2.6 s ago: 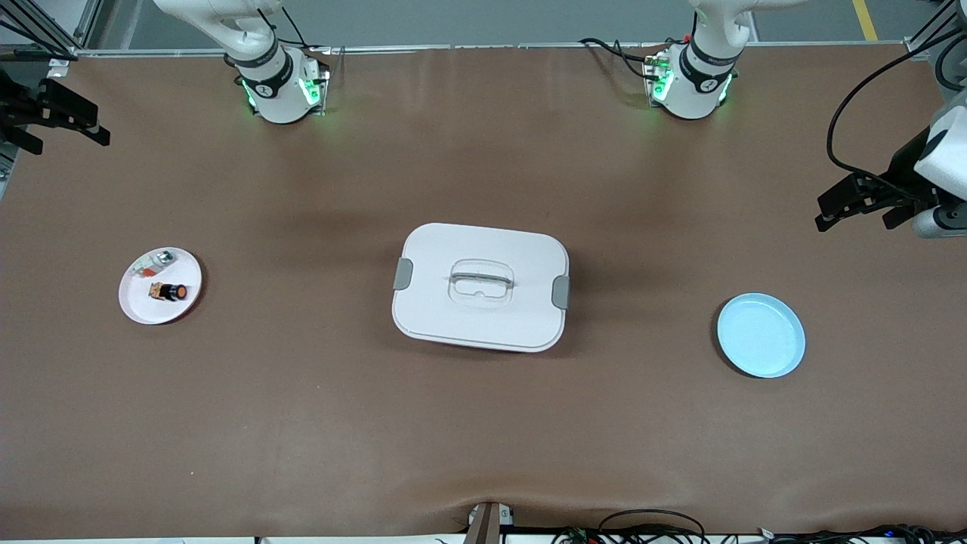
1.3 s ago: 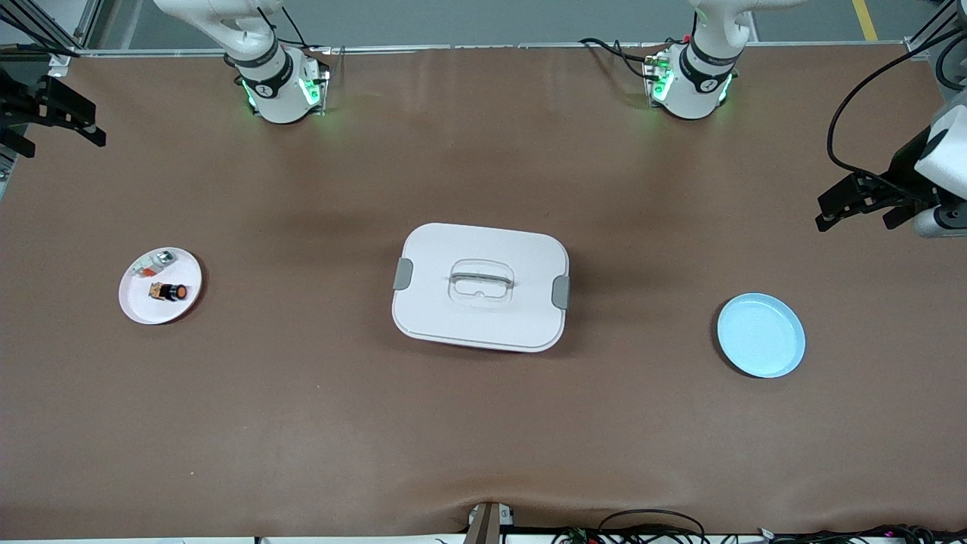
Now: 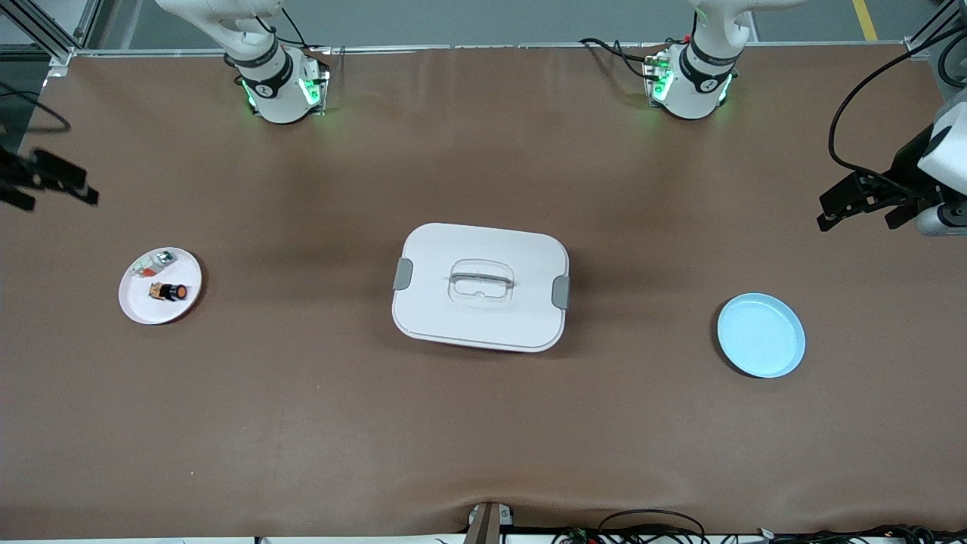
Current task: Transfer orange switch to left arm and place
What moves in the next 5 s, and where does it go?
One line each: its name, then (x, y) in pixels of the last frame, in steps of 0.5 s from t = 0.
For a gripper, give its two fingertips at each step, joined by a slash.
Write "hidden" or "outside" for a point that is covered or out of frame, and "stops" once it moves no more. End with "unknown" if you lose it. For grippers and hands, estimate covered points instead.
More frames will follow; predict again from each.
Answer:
robot's right gripper: (36, 205)/(95, 199) (65, 249)/(118, 245) (63, 251)/(114, 251) (64, 277)/(112, 278) (109, 290)/(151, 292) (121, 291)/(160, 293) (128, 290)/(166, 292) (140, 286)/(176, 288) (143, 288)/(179, 288) stops

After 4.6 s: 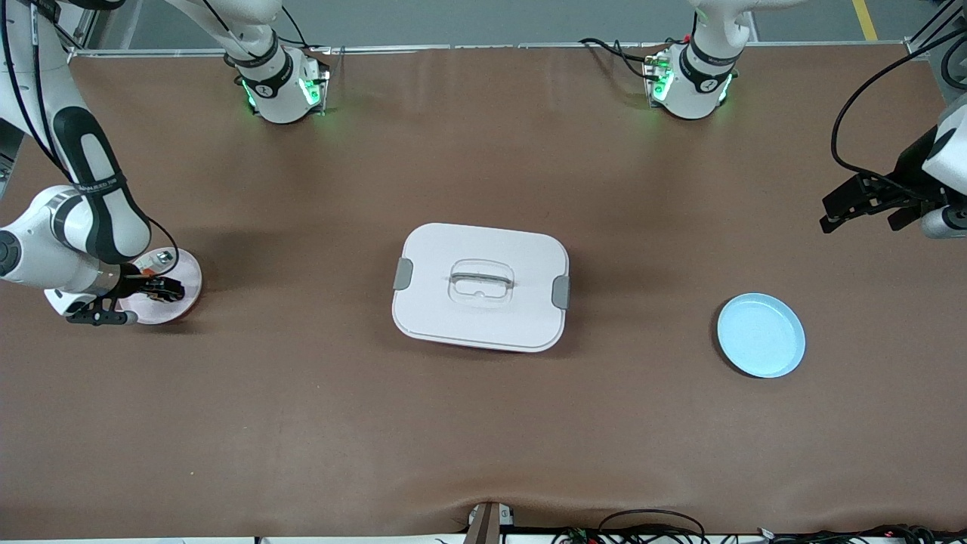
black and orange switch: (168, 292) (183, 287) (199, 283) (223, 279) (303, 278) (389, 269) (430, 264) (455, 268) (469, 274) (481, 280) (486, 283)
robot's left gripper: (825, 228)/(887, 226) (825, 228)/(887, 226) (815, 226)/(876, 226) (760, 207)/(809, 218) (641, 180)/(680, 206) (530, 208)/(572, 229) (479, 243)/(521, 259) (467, 254)/(508, 267) (463, 260)/(504, 274) (466, 276)/(507, 291) (470, 282)/(495, 293)
robot's right gripper: (151, 290)/(178, 290) (146, 287)/(172, 287) (157, 277)/(184, 283) (214, 268)/(236, 282) (300, 259)/(320, 284) (388, 251)/(401, 285) (432, 246)/(441, 285) (463, 248)/(467, 287) (489, 259)/(492, 300) stops

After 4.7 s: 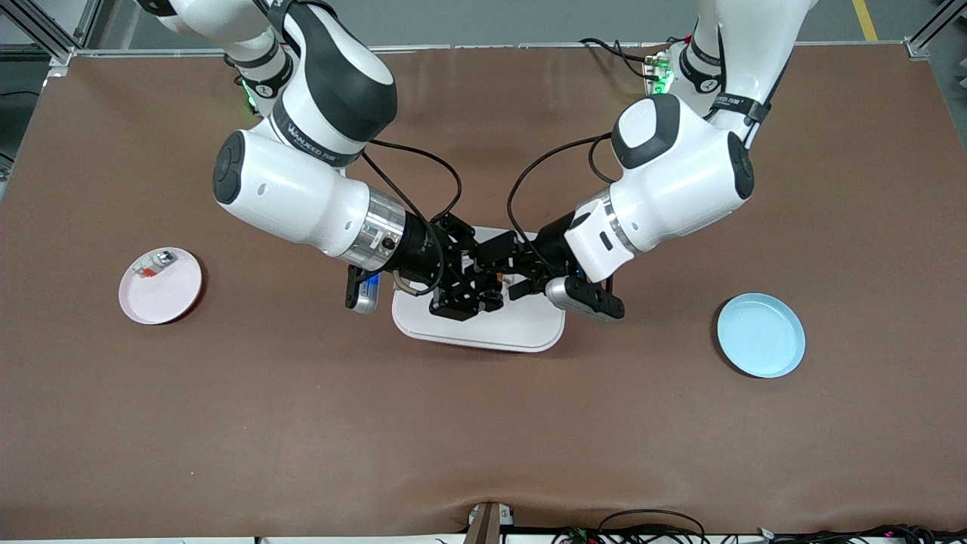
black and orange switch: (485, 283) (487, 283) (494, 282) (538, 279) (582, 276) (647, 263) (732, 241) (799, 226) (831, 223) (829, 233) (823, 279)
robot's left gripper: (467, 276)/(508, 293) (472, 284)/(488, 291) (474, 287)/(489, 293) (480, 292)/(495, 299) (541, 279)/(557, 286) (637, 255)/(653, 262) (710, 234)/(730, 239) (788, 218)/(810, 220) (807, 221)/(826, 214) (826, 243)/(834, 225) (827, 292)/(828, 272)
robot's right gripper: (494, 264)/(497, 305) (495, 265)/(497, 306) (491, 263)/(493, 314) (439, 273)/(444, 328) (316, 267)/(336, 314) (211, 247)/(247, 278) (126, 263)/(181, 270) (110, 265)/(167, 265) (106, 261)/(163, 262) (74, 254)/(132, 258) (52, 247)/(110, 253)

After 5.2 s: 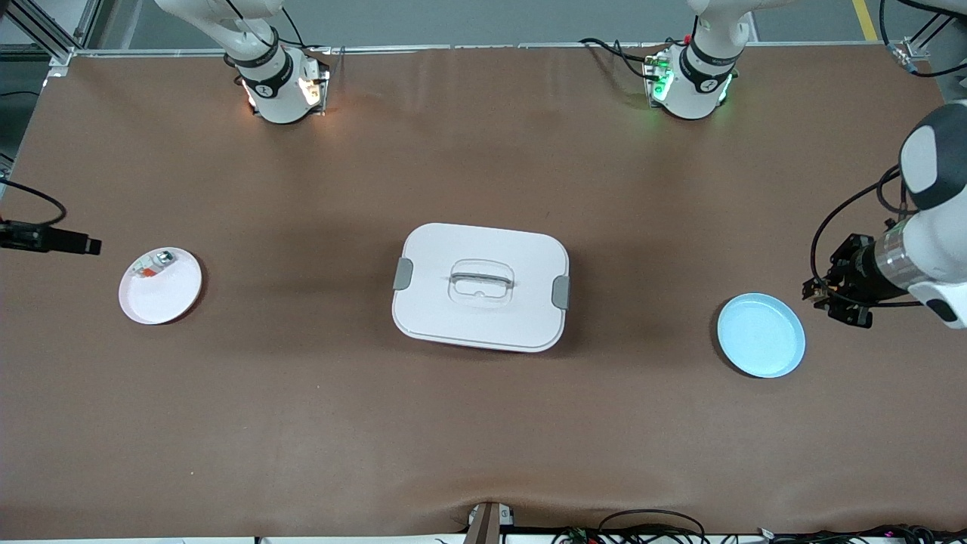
black and orange switch: (820, 295) (792, 325) (775, 336) (767, 337) stops
robot's left gripper: (820, 307)/(821, 288) (791, 337)/(791, 320) (774, 352)/(774, 336) (761, 345)/(761, 330) (762, 344)/(762, 330) (761, 344)/(761, 330) (761, 349)/(761, 327) (762, 360)/(762, 321) (755, 356)/(773, 322) (739, 348)/(771, 326) (731, 341)/(770, 334)
robot's right gripper: (40, 240)/(96, 246) (9, 224)/(65, 231) (1, 227)/(65, 232) (8, 220)/(78, 219) (25, 202)/(91, 201) (29, 200)/(95, 199) (22, 197)/(88, 197) (7, 186)/(74, 188) (13, 183)/(79, 183) (26, 159)/(94, 156) (50, 153)/(117, 149)

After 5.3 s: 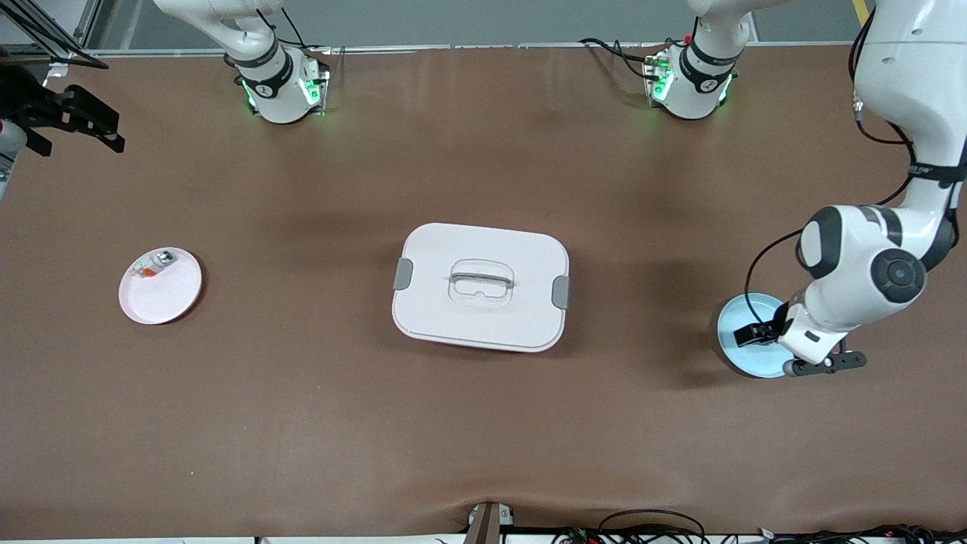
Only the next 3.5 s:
robot's left gripper: (741, 342)/(783, 336) (795, 319)/(844, 312) (836, 281)/(894, 271) (855, 256)/(915, 249) (861, 252)/(921, 244) (860, 253)/(921, 244) (868, 242)/(931, 233) (877, 212)/(940, 204)
robot's right gripper: (53, 151)/(121, 147) (57, 153)/(122, 150) (57, 152)/(119, 148) (57, 152)/(119, 148) (57, 152)/(119, 149) (59, 150)/(121, 146) (54, 137)/(117, 133) (52, 130)/(115, 126)

